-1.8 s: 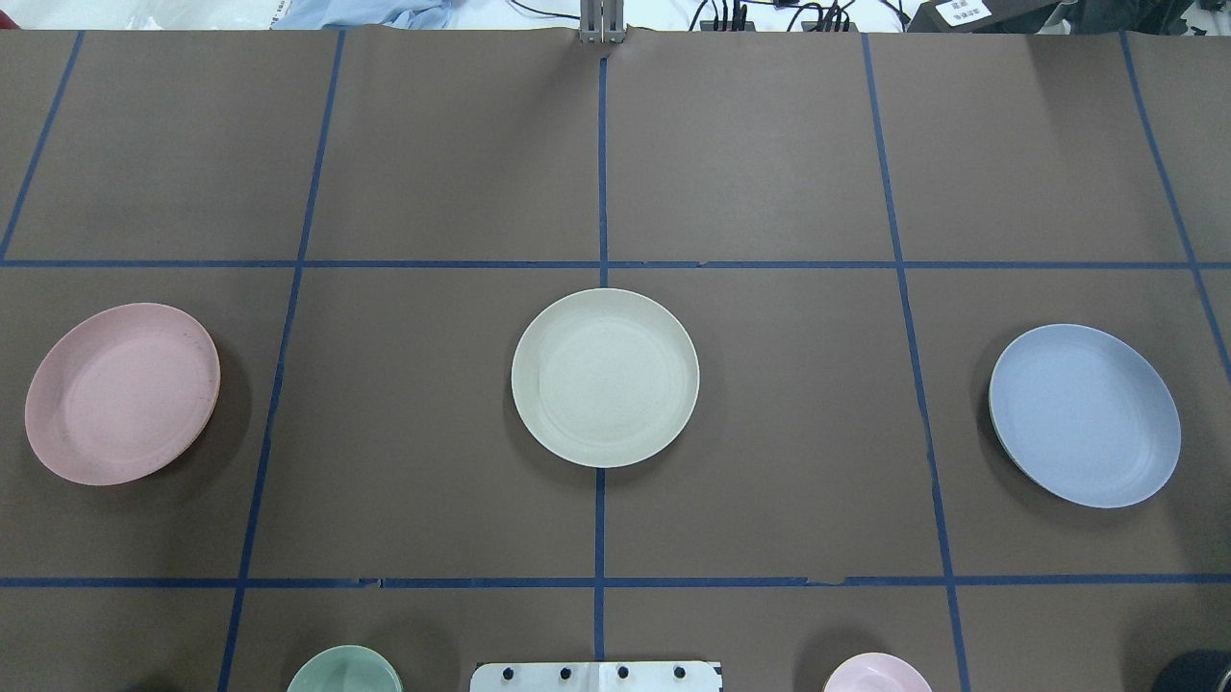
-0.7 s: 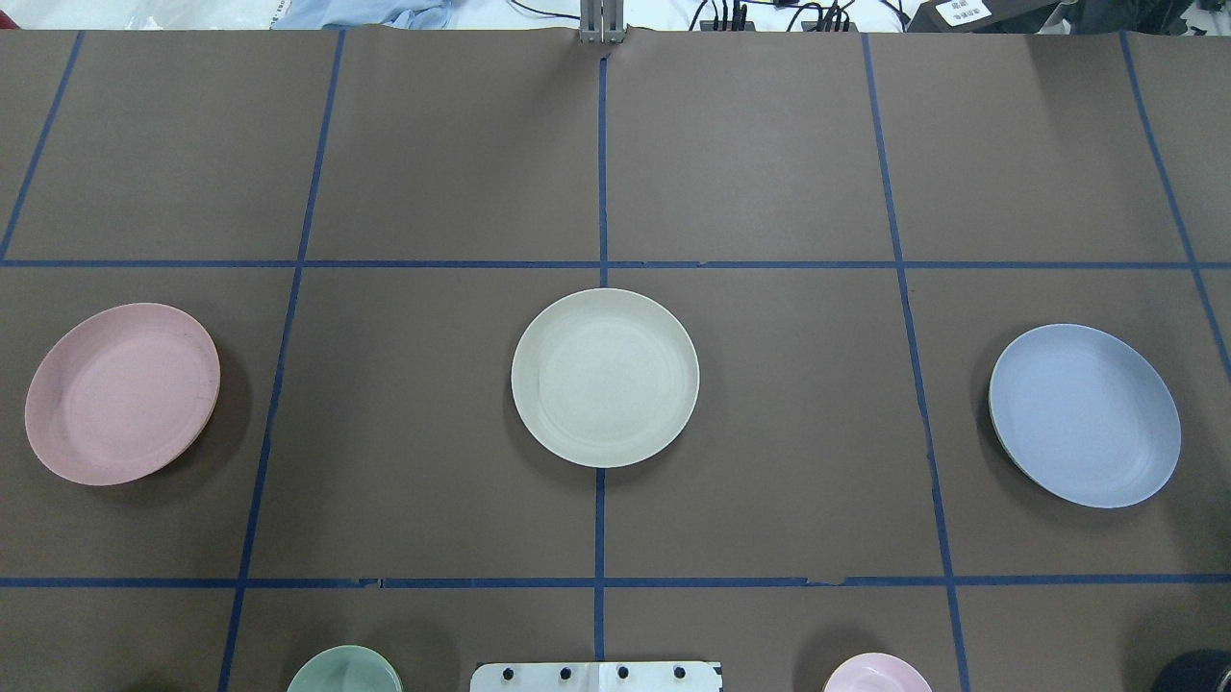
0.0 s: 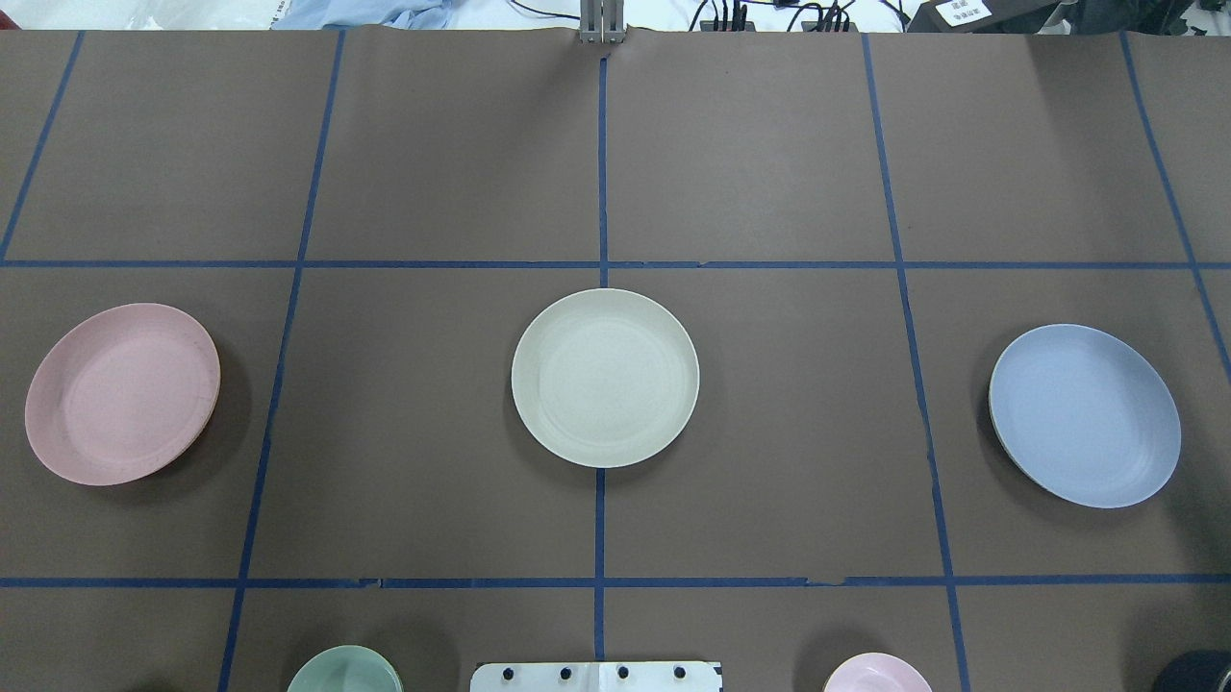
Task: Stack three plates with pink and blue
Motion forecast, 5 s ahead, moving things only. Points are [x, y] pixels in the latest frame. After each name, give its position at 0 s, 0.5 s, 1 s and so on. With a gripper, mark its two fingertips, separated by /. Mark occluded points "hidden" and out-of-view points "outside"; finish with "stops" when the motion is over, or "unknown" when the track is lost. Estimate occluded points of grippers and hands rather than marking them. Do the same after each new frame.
pink plate: [121, 394] [121, 394] [124, 395] [130, 396] [135, 397] [169, 383] [236, 351] [304, 320] [453, 333] [580, 364] [611, 378]
robot's left gripper: outside outside outside/[25, 312] [7, 343]/[61, 362] [50, 366]/[80, 375] [77, 368]/[79, 369] [96, 340]/[98, 340] [179, 279]/[181, 279] [365, 307]/[368, 307] [500, 363]/[502, 363] [515, 373]/[520, 373]

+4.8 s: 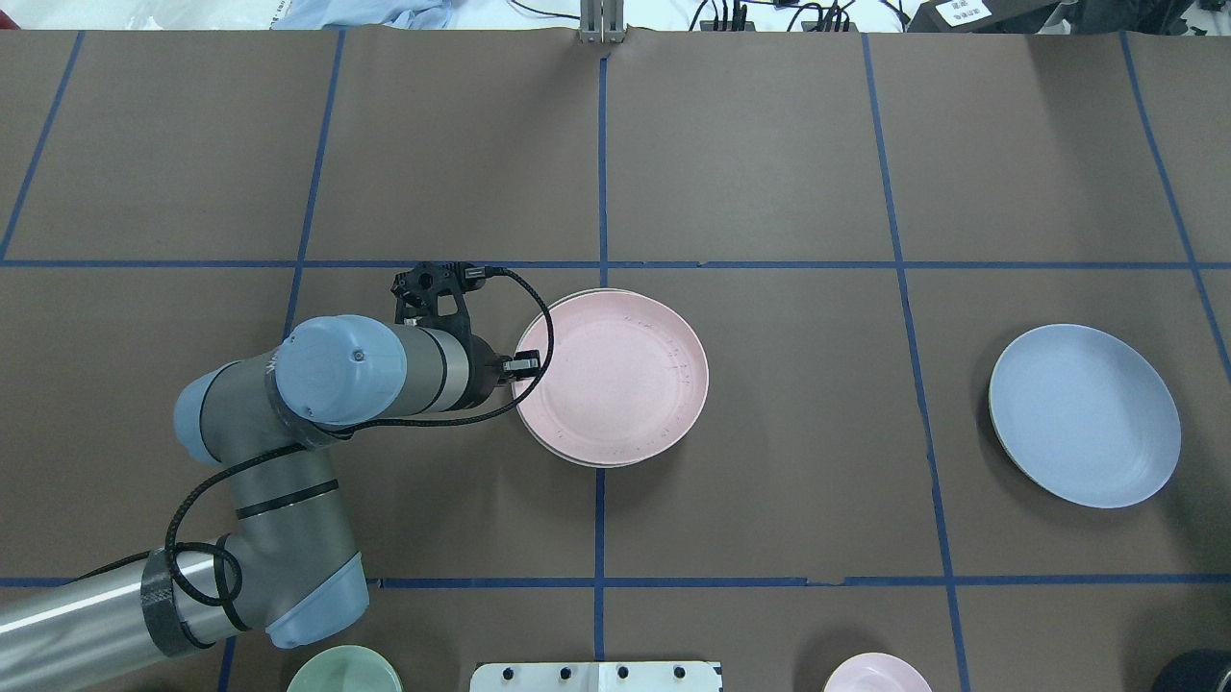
blue plate: [1085, 415] [1085, 415] [1085, 415] [1085, 415] [1085, 415] [1085, 415] [1083, 417] [1045, 415] [898, 366] [751, 317] [648, 297]
robot's left gripper: [515, 372]/[518, 372] [502, 371]/[528, 368] [407, 315]/[481, 328] [260, 244]/[331, 280] [220, 232]/[291, 271] [210, 235]/[281, 275] stops
robot's right gripper: outside outside outside [1201, 327]/outside [1164, 374]/[1221, 374] [1130, 407]/[1185, 404] [1140, 420]/[1174, 417] [1129, 405]/[1133, 404] [1035, 346]/[1038, 346] [852, 265]/[855, 266] [714, 305]/[717, 306]

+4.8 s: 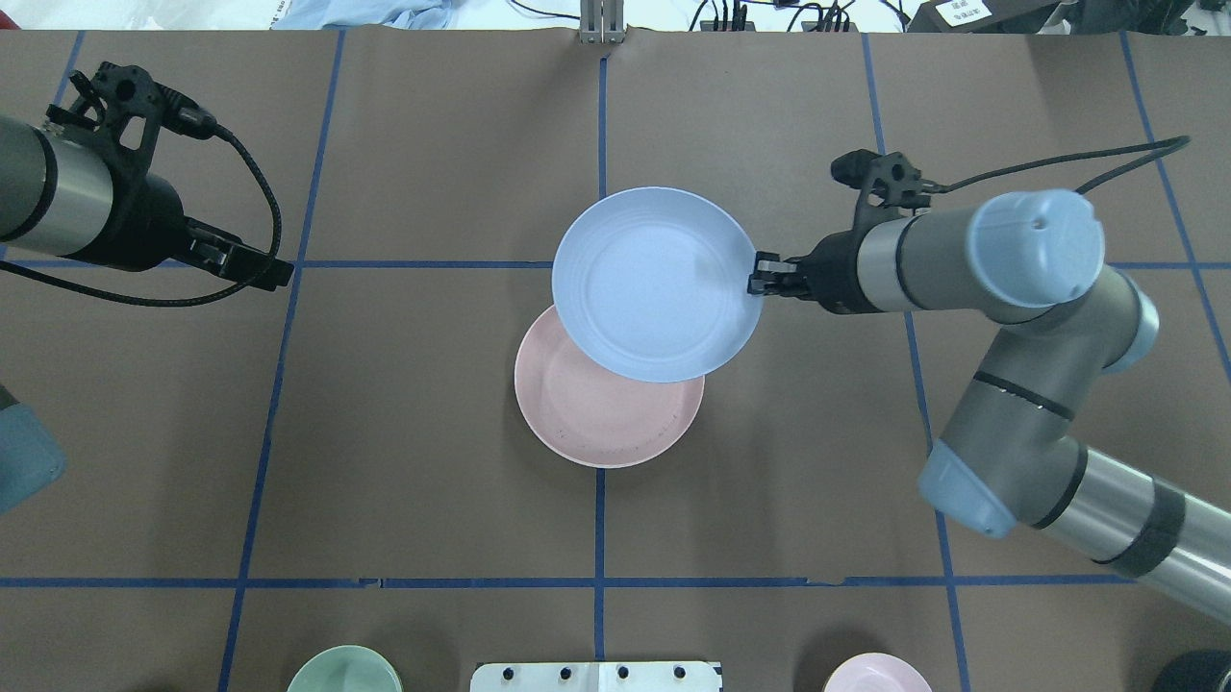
blue plate: [656, 284] [635, 320] [614, 356] [608, 368] stops
robot's left gripper: [212, 239]/[285, 275] [212, 240]/[285, 275] [212, 239]/[285, 275] [212, 239]/[285, 275] [212, 239]/[285, 275] [205, 233]/[278, 270] [85, 178]/[158, 228] outside outside outside outside
robot's right gripper: [751, 283]/[754, 284] [678, 342]/[681, 343] [689, 359]/[692, 360] [695, 365]/[698, 365] [670, 361]/[719, 367] [706, 291]/[783, 297] [902, 200]/[978, 192] [1157, 196]/[1228, 172] outside outside outside

